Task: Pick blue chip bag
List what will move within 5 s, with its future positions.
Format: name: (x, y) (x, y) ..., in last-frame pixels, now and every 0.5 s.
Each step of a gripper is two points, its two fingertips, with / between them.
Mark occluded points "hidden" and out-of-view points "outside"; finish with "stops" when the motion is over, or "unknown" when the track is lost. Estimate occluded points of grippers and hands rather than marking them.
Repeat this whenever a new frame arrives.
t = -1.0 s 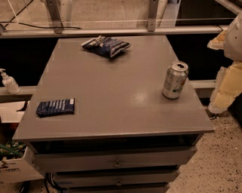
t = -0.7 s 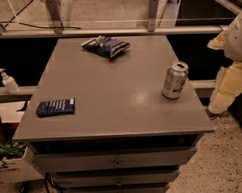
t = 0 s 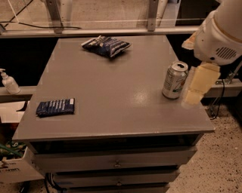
robot gripper with yellow fingers: (186, 106)/(183, 46) (159, 96)/(160, 41) (144, 89)/(149, 38) (135, 82)/(144, 34) (126, 75)/(138, 30) (119, 72)/(133, 31) (113, 69)/(127, 32) (109, 66)/(122, 33) (104, 63)/(117, 34) (100, 61)/(112, 36) (96, 59)/(109, 37)

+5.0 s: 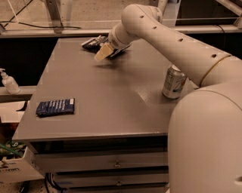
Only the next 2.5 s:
blue chip bag: (106, 47) (105, 46) (102, 46) (98, 44) (94, 36) (90, 29)
robot gripper with yellow fingers: (96, 59)/(109, 37) (101, 53)/(107, 43) (103, 49)/(105, 44) (102, 43)/(104, 40) (99, 34)/(101, 31) (97, 26)/(98, 23)

